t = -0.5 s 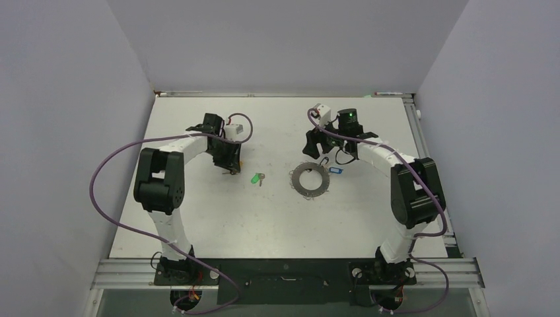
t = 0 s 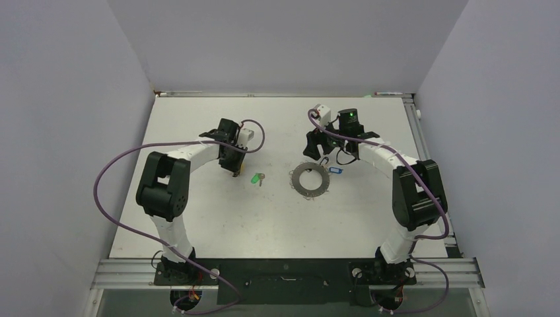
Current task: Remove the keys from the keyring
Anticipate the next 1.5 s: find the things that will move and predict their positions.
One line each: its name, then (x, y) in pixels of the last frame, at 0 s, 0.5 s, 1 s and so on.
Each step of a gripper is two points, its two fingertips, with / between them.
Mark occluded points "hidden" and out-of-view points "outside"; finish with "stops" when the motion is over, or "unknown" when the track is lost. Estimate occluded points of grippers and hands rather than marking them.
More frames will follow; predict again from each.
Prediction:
robot's left gripper: (237, 172)/(239, 173) (237, 180)/(246, 184) (217, 122)/(240, 127) (167, 129)/(192, 126)
robot's right gripper: (304, 153)/(315, 142) (306, 152)/(318, 141) (324, 135)/(340, 122) (370, 136)/(390, 131)

